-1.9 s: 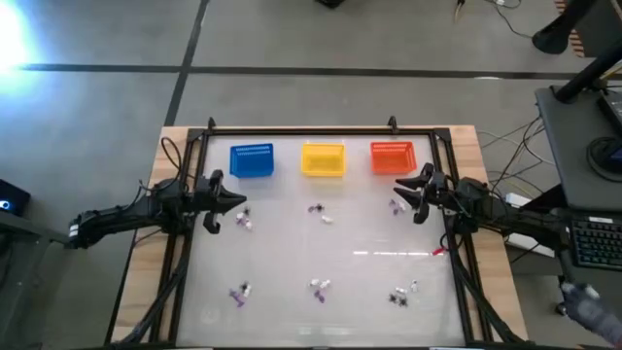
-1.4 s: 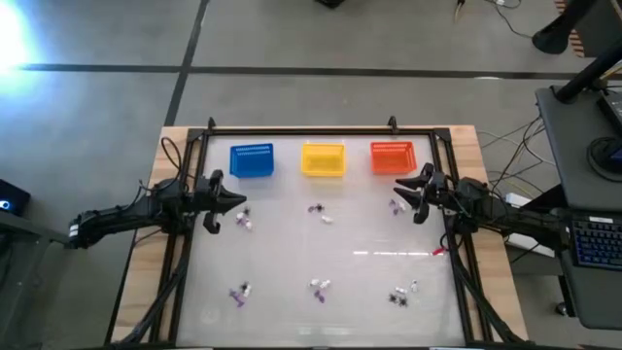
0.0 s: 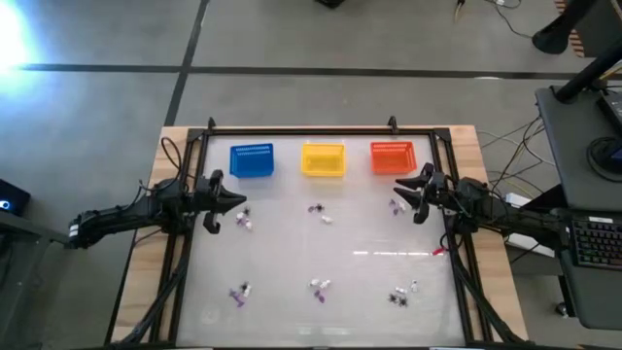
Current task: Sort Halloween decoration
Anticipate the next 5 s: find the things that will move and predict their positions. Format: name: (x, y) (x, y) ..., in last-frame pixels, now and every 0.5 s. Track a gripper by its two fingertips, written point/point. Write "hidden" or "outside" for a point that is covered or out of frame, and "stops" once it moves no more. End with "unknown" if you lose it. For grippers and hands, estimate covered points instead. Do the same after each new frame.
robot's left gripper: (247, 199)/(247, 199) (247, 199)/(247, 199) (247, 199)/(247, 199) (247, 192)/(247, 192) (246, 190)/(246, 190) (249, 189)/(249, 189) (246, 172)/(246, 172) (240, 156)/(240, 156) (238, 151)/(238, 151) (233, 149)/(233, 149) (237, 154)/(239, 156)
robot's right gripper: (390, 191)/(392, 184) (391, 189)/(392, 182) (391, 188)/(392, 183) (393, 181)/(395, 177) (392, 182)/(394, 178) (391, 184)/(393, 180) (390, 184)/(392, 180) (390, 184)/(392, 180) (391, 182)/(393, 178) (392, 179)/(394, 176) (396, 172)/(398, 167)

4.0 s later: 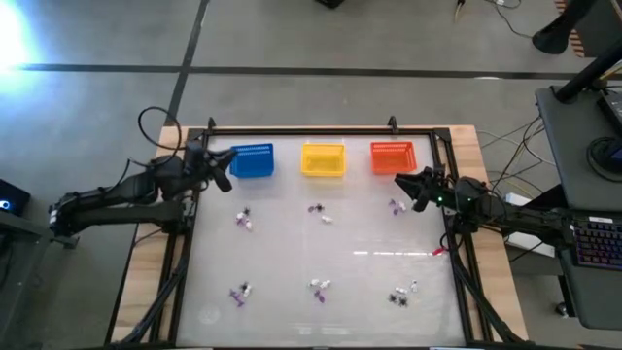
robot's left gripper: (238, 151)/(238, 151) (233, 149)/(233, 149) (237, 154)/(239, 156) (233, 160)/(235, 162) (226, 167)/(227, 169) (220, 171)/(221, 173) (216, 174)/(217, 176) stops
robot's right gripper: (391, 182)/(393, 178) (392, 179)/(394, 176) (396, 172)/(398, 167) (396, 175)/(402, 166) (386, 196)/(393, 188) (388, 203)/(398, 200) (389, 208)/(398, 206) (390, 213)/(399, 212) (388, 212)/(396, 210) stops

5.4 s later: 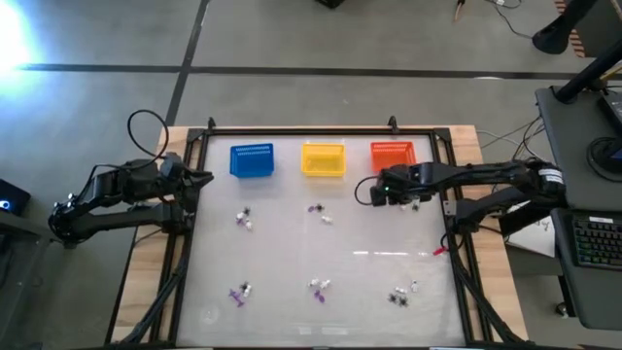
robot's left gripper: (214, 175)/(215, 177) (214, 175)/(215, 177) (214, 175)/(215, 177) (219, 174)/(221, 179) (240, 177)/(242, 182) (250, 186)/(252, 190) (248, 195)/(251, 199) (245, 207)/(247, 210) (246, 207)/(249, 210) (245, 208)/(247, 210) (252, 208)/(252, 208)
robot's right gripper: (389, 198)/(389, 198) (389, 163)/(389, 163) (392, 159)/(393, 159) (385, 163)/(391, 163) (373, 165)/(378, 164) (368, 150)/(372, 147) (371, 148)/(375, 145) (370, 149)/(375, 145) (372, 152)/(377, 147) stops

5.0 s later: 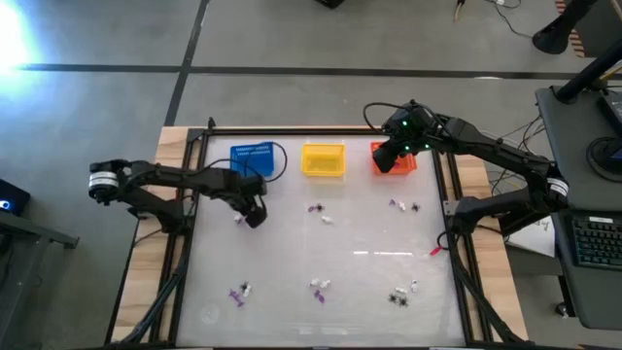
robot's left gripper: (252, 208)/(252, 208) (259, 166)/(259, 166) (250, 158)/(250, 158) (252, 160)/(255, 163) (241, 159)/(244, 164) (232, 157)/(235, 162) (229, 159)/(231, 165) stops
robot's right gripper: (373, 153)/(378, 148) (374, 155)/(379, 150) (377, 157)/(382, 152) (376, 157)/(382, 153) (364, 187)/(367, 182) (346, 227)/(345, 220) (317, 250)/(320, 242) (323, 269)/(324, 261) (325, 271)/(324, 263) (324, 274)/(322, 267) (325, 282)/(323, 275)

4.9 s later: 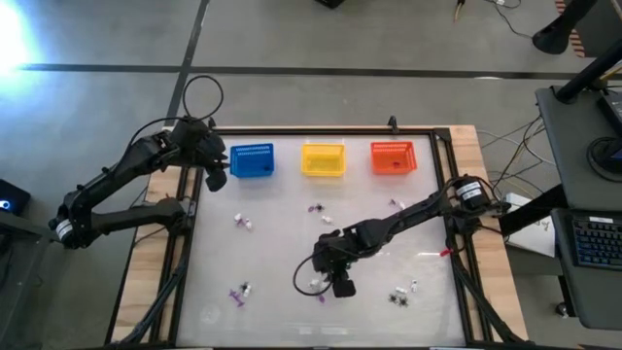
white toy ghost: (325, 285) (325, 285) (325, 285) (325, 285) (325, 285) (325, 285) (324, 280) (323, 271) stops
robot's right gripper: (324, 281)/(322, 274) (326, 284)/(324, 278) (326, 286)/(325, 280) (327, 284)/(325, 278) (328, 284)/(326, 278) (328, 282)/(328, 282) (325, 283)/(325, 283) (320, 262)/(320, 261) (324, 270)/(324, 268) (326, 274)/(324, 265) (326, 276)/(324, 267)

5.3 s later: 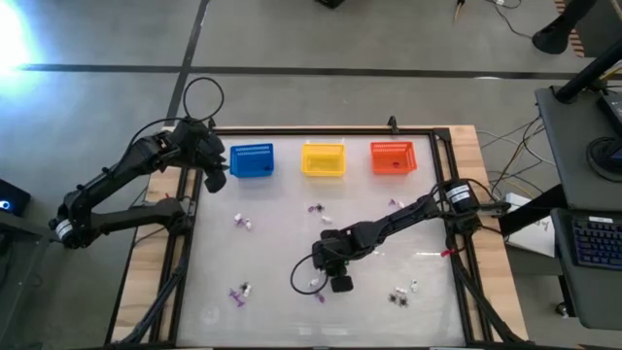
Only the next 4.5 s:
white toy ghost: (323, 272) hidden hidden hidden hidden (324, 165) (324, 165) hidden hidden hidden
robot's left gripper: (226, 162)/(229, 167) (226, 162)/(228, 168) (228, 164)/(231, 170) (229, 164)/(231, 170) (228, 164)/(231, 170) (229, 164)/(231, 169) (241, 159)/(244, 164) stops
robot's right gripper: (327, 273)/(326, 268) (324, 266)/(324, 266) (318, 222)/(318, 221) (329, 180)/(329, 179) (337, 159)/(338, 159) (333, 159)/(337, 154) (340, 153)/(343, 147) (326, 186)/(328, 178) (317, 205)/(318, 196) (319, 212)/(322, 203)

